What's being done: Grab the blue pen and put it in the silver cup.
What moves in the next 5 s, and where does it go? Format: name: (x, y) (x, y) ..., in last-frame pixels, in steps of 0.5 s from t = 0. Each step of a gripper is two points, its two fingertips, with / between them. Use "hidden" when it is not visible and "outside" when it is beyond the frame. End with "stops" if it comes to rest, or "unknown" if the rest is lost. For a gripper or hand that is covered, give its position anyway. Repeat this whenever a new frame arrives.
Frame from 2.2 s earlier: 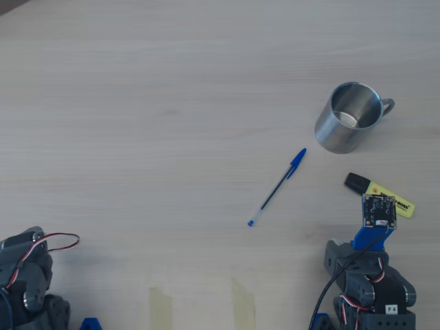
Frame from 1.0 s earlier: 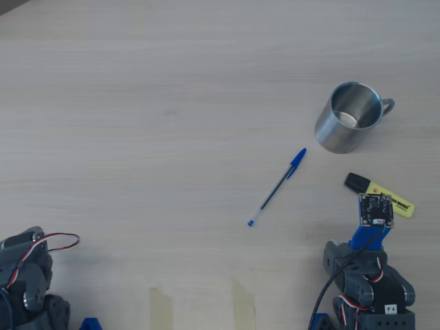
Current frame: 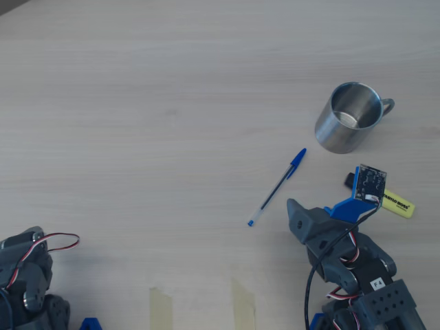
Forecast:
gripper: (290, 190)/(301, 206) (274, 171)/(288, 192) (282, 150)/(295, 174) (297, 141)/(309, 166) (300, 152)/(312, 177) (294, 165)/(307, 189) (282, 159)/(295, 181) (277, 159)/(291, 181) (274, 153)/(288, 175) (278, 164)/(292, 185) (279, 165)/(292, 186)

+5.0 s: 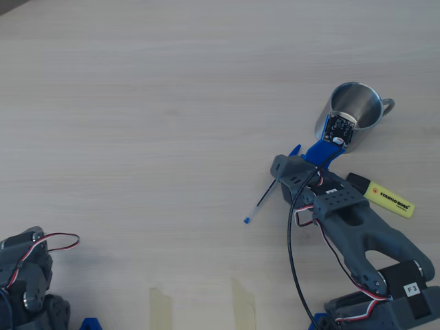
blue ballpoint pen: (273, 184) (273, 184) (275, 186) (278, 188) (279, 189) (280, 190) (279, 193) (274, 180) (267, 163) (265, 148) (274, 119)
gripper: (279, 165)/(292, 186) (280, 166)/(288, 179) (281, 169)/(287, 180) (282, 174)/(283, 177) (282, 175)/(283, 177) (282, 174)/(283, 176) (281, 170)/(282, 172) (274, 153)/(275, 155) (268, 133)/(269, 135) (269, 117)/(270, 118) (280, 92)/(281, 92)

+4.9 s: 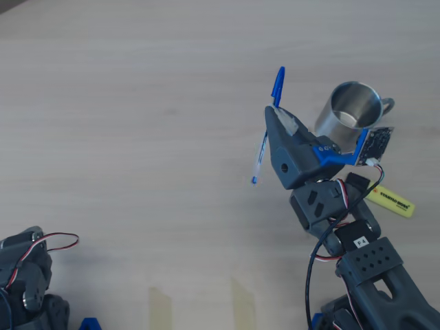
blue ballpoint pen: (268, 125) (300, 94) (339, 80) (371, 80) (387, 77) (384, 54) (379, 42) (375, 42) (373, 48) (366, 54) (366, 59)
gripper: (275, 98)/(276, 98) (311, 72)/(312, 72) (352, 63)/(353, 64) (384, 65)/(386, 65) (409, 64)/(410, 64) (395, 37)/(397, 37) (384, 23)/(386, 24) (384, 27)/(386, 27) (382, 32)/(384, 32) (373, 39)/(375, 39) (370, 44)/(372, 45)

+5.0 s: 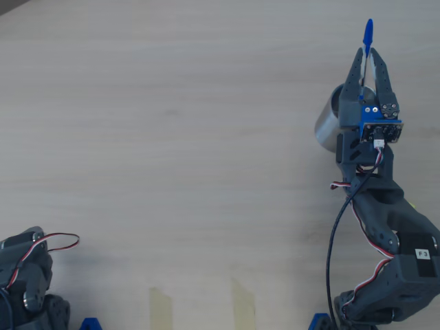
blue ballpoint pen: (366, 59) (359, 78) (361, 84) (358, 93) (357, 97) (354, 97) (347, 96) stops
gripper: (370, 44)/(372, 45) (363, 62)/(365, 62) (365, 70)/(367, 70) (361, 76)/(362, 77) (363, 81)/(364, 82) (363, 81)/(364, 82) (363, 79)/(376, 87) (352, 84)/(376, 102) (352, 83)/(376, 101) (357, 84)/(382, 101) (358, 95)/(383, 113)

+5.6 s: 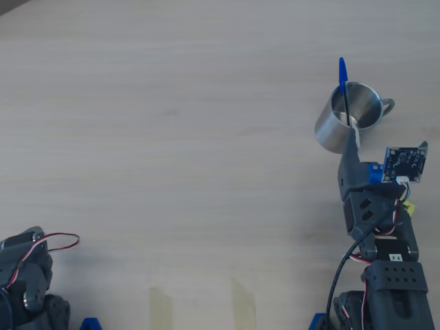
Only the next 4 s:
gripper: (360, 122)/(385, 143) (360, 139)/(385, 157) (349, 155)/(375, 173) (343, 180)/(370, 201) (339, 199)/(366, 223) (336, 220)/(363, 247) (333, 234)/(351, 253) (335, 235)/(336, 235) (335, 235)/(335, 235)

